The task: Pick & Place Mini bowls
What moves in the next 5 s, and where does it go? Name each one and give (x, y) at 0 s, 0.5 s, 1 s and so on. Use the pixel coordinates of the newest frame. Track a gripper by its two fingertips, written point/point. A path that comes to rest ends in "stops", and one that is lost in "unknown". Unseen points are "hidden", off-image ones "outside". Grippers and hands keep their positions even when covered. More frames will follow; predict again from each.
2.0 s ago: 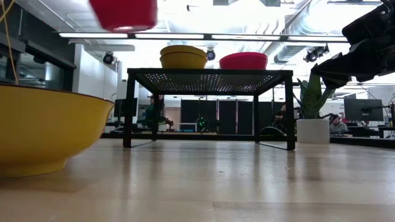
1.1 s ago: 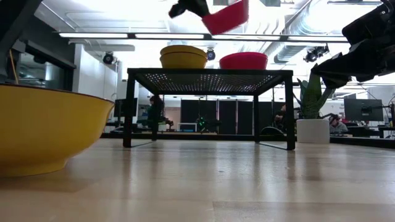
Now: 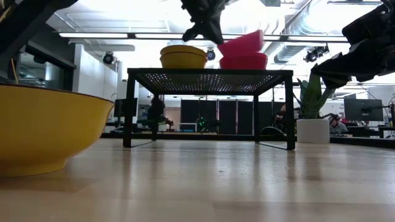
red mini bowl: (241, 45) (240, 46) (240, 51) (243, 59) stops
robot's left gripper: (221, 46)/(221, 46) (219, 47)/(219, 47) (219, 47)/(221, 45) (225, 43)/(229, 39) (237, 32)/(237, 31) (239, 38)/(239, 38) (236, 48)/(236, 48) (236, 57)/(236, 57) (233, 42)/(233, 42) (191, 21)/(191, 21) outside

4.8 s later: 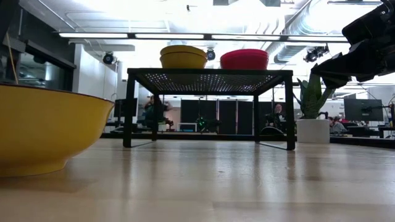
yellow mini bowl: (36, 129) (36, 129) (36, 129) (36, 129) (36, 129) (36, 129) (36, 129) (37, 130) (62, 86) (111, 17) (141, 17)
robot's left gripper: outside (83, 3)/(83, 3) (33, 41)/(33, 41) (49, 67)/(49, 66) (65, 93)/(63, 84) (52, 120)/(46, 112) (53, 127)/(48, 122) (47, 129)/(46, 128) (71, 89)/(71, 89) (120, 12)/(120, 12) (148, 24)/(148, 24)

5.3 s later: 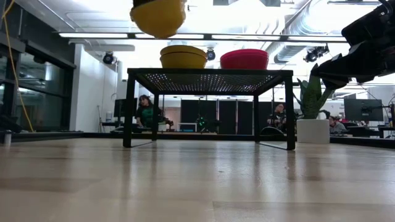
yellow mini bowl: (159, 17) (178, 25) (182, 37) (183, 45) (183, 51) (183, 54) stops
robot's left gripper: (157, 28)/(157, 28) (171, 33)/(171, 33) (170, 46)/(170, 46) (173, 52)/(173, 52) (170, 54)/(171, 53) (172, 54)/(174, 52) (170, 51)/(176, 46) (177, 35)/(178, 34) (173, 22)/(173, 22) (175, 27)/(175, 27) (175, 40)/(175, 40)

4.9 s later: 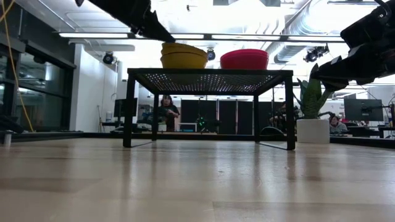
robot's left gripper: (175, 39)/(175, 39) (180, 23)/(180, 23) (176, 3)/(176, 3) (131, 15)/(131, 15) (92, 31)/(92, 31) (90, 39)/(90, 39) (91, 41)/(91, 41) (91, 50)/(91, 50) stops

